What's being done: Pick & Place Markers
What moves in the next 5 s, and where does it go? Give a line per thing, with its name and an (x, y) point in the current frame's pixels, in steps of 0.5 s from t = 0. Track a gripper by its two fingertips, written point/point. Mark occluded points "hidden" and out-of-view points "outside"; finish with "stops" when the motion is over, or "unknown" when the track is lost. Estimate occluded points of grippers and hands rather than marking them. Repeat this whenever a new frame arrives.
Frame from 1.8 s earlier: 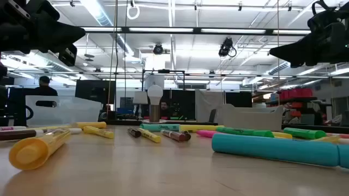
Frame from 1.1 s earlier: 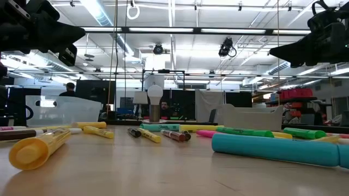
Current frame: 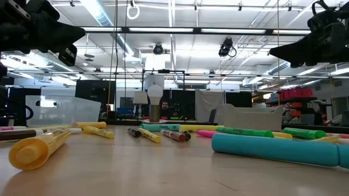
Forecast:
yellow highlighter: (89, 125) (89, 125) (89, 125) (89, 125) (89, 125) (89, 125) (90, 125) (92, 125) (104, 89) (88, 86) (78, 102)
robot's left gripper: (84, 34)/(83, 33) (85, 33)/(84, 32) (90, 30)/(89, 29) (108, 47)/(107, 46) (108, 75)/(109, 75) (83, 116)/(95, 117) (86, 127)/(98, 129) (93, 129)/(97, 130) (114, 89)/(117, 89) (81, 83)/(85, 84) (73, 105)/(77, 106)

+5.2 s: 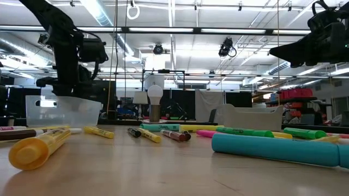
yellow highlighter: (77, 111) (81, 122) stops
yellow marker: (266, 134) (266, 134) (266, 134) (266, 134) (266, 134) (266, 134) (266, 134) (266, 134) (267, 134) (269, 133) (266, 125)
robot's left gripper: (71, 110)/(75, 111) (68, 118)/(73, 119) (66, 108)/(75, 111) (97, 76)/(104, 75) (133, 43)/(133, 36) (143, 48)/(144, 41) (147, 54)/(149, 48) (148, 58)/(151, 53) (147, 62)/(150, 57) stops
robot's right gripper: (271, 52)/(270, 53) (271, 52)/(270, 53) (271, 52)/(270, 53) (271, 52)/(270, 53) (271, 52)/(270, 53) (271, 38)/(270, 40) (273, 25)/(271, 27) (248, 65)/(248, 66) (263, 107)/(267, 113) (272, 139)/(278, 141) (270, 138)/(271, 138)

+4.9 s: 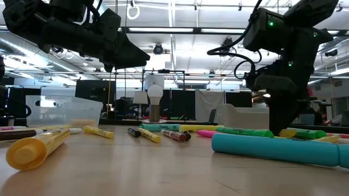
yellow marker: (269, 133) (253, 95) (255, 89) hidden hidden hidden hidden hidden hidden hidden hidden
red marker: (338, 136) (338, 136) (338, 136) (338, 136) (338, 136) (338, 136) (338, 136) (338, 136) (338, 136) (341, 136) (339, 121)
robot's right gripper: (271, 139)/(272, 139) (259, 92)/(259, 92) (264, 89)/(263, 88) (254, 117)/(254, 116) (252, 120)/(251, 119) (248, 95)/(247, 93) (240, 80)/(240, 81) (273, 101)/(272, 102) (323, 116)/(330, 116) (337, 144)/(343, 144) (336, 141)/(337, 141)

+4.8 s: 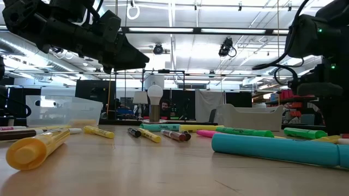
red marker: (342, 136) (335, 99) (327, 61) hidden hidden hidden hidden hidden hidden hidden hidden
brown dry-erase marker: (36, 133) (37, 133) (37, 133) (41, 134) (44, 134) stops
robot's left gripper: (146, 65)/(149, 61) (146, 66)/(149, 61) (146, 67)/(149, 62) (146, 67)/(149, 64) (145, 70)/(149, 67) (145, 70)/(149, 67) (145, 70)/(149, 67) (146, 69)/(150, 65) (151, 41)/(152, 33) (148, 27)/(148, 15) (144, 51)/(146, 43)
robot's right gripper: (337, 144)/(338, 144) (319, 117)/(320, 117) (348, 48)/outside outside outside outside outside outside (311, 13)/(305, 35) outside/(239, 12) (233, 45)/(231, 56)

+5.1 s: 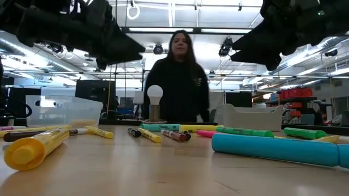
yellow highlighter: (38, 148) (38, 148) (38, 148) (38, 148) (38, 148) (38, 148) (38, 148) (44, 148) (92, 120) (116, 84) (102, 67)
robot's left gripper: (142, 58)/(145, 51) (134, 73)/(137, 70) (105, 71)/(105, 70) (40, 109)/(44, 107) (4, 113)/(14, 110) (35, 104)/(44, 95) (99, 93)/(63, 86) (91, 143)/(34, 154) (83, 142)/(70, 144) (137, 69)/(136, 67) (96, 69)/(99, 69)
robot's right gripper: (232, 48)/(231, 58) (228, 48)/(228, 59) (227, 51)/(227, 61) (227, 52)/(228, 62) (228, 54)/(228, 63) (227, 55)/(228, 63) (225, 57)/(226, 65) (223, 59)/(225, 66) (224, 60)/(226, 67) stops

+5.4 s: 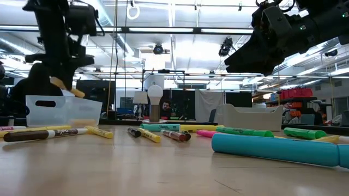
yellow highlighter: (68, 88) (68, 112) (73, 121) stops
robot's left gripper: (65, 90)/(69, 90) (66, 105)/(70, 106) (70, 106)/(79, 109) (94, 77)/(102, 75) (134, 27)/(136, 19) (153, 62)/(158, 59) (156, 69)/(162, 67) (156, 69)/(162, 67) (158, 66)/(164, 63) stops
robot's right gripper: (225, 63)/(227, 70) (225, 64)/(227, 71) (226, 65)/(227, 71) (226, 65)/(228, 72) (228, 69)/(229, 75) (264, 72)/(260, 78) (300, 109)/(307, 112) (301, 126)/(312, 130) (291, 112)/(298, 117) (319, 97)/(292, 107) (314, 101)/(293, 104)

